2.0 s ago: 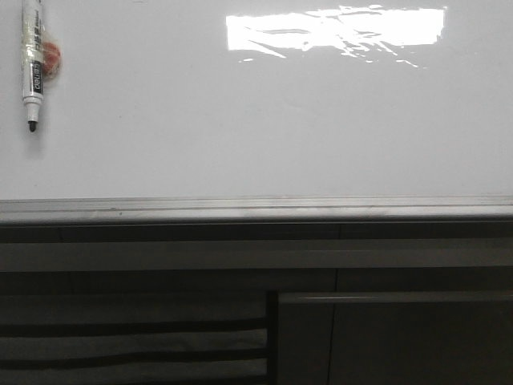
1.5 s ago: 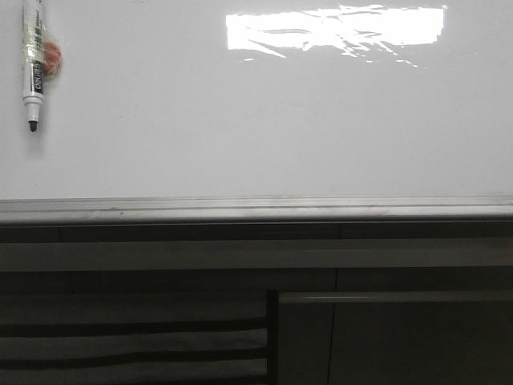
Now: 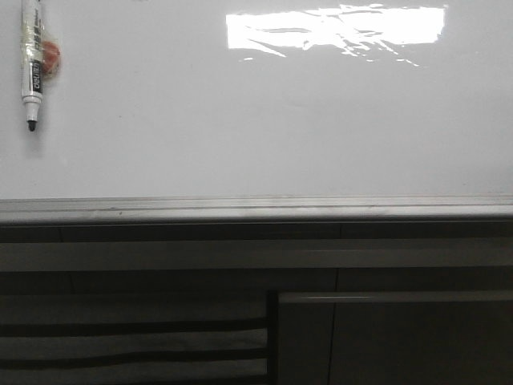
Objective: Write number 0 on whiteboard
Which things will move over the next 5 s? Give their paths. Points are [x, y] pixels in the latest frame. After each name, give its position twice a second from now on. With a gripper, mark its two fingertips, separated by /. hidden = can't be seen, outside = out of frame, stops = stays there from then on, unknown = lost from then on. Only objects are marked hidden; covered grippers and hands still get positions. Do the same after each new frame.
white marker with taped red magnet: [32, 51] [32, 51] [36, 50] [82, 55] [202, 101] [238, 130] [247, 123] [243, 110] [232, 110] [221, 120] [214, 58]
left gripper: outside outside [58, 95]/[38, 89] [90, 104]/[73, 99] [172, 176]/[156, 152] [188, 204]/[175, 169] [199, 192]/[186, 157] [202, 176]/[188, 143] [184, 117]/[160, 54] outside outside
right gripper: outside outside outside outside outside [417, 89]/[417, 54] [307, 110]/[308, 85] [286, 97]/[286, 77] [265, 95]/[266, 78] [243, 110]/[244, 95] [233, 51]/[232, 38]

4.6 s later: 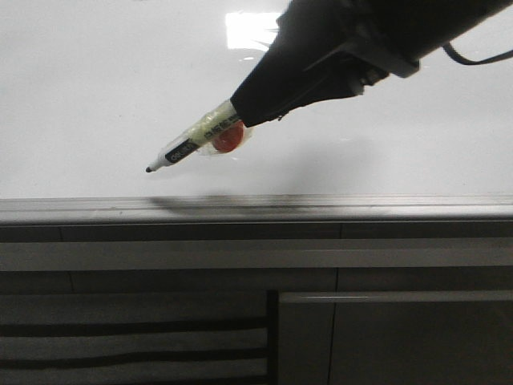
white marker with taped red magnet: [219, 122] [212, 42] [258, 106] [254, 128] [222, 134] [250, 203] [225, 160] [134, 153] [120, 138] [92, 120] [73, 99]
left gripper: outside outside outside outside outside outside [57, 211]/[68, 138] [67, 205]/[76, 138] [64, 196]/[58, 150] [58, 168]/[48, 130] [66, 144]/[57, 96]
right gripper: [239, 114]/[240, 99] [232, 35]/[230, 22] [283, 119]/[284, 100] [282, 151]/[286, 128] [260, 155]/[264, 128] [313, 223]/[316, 185] [289, 177]/[292, 145] [205, 179]/[207, 142] [185, 155]/[185, 121] [131, 126]/[134, 98] outside

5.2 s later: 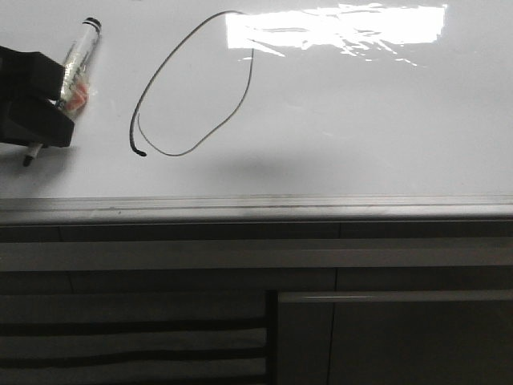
white marker with taped red magnet: [65, 91] [74, 88] [85, 68] [72, 66] [64, 65] [63, 77] [59, 95] [56, 96] stops
left gripper: [70, 135]/[61, 83] [93, 137]/[91, 83] [104, 118]/[82, 43] [91, 115]/[56, 35] [83, 113]/[40, 31] [82, 124]/[39, 42] [84, 138]/[39, 73] [92, 134]/[44, 110] [100, 131]/[50, 148] [71, 98]/[26, 123] outside

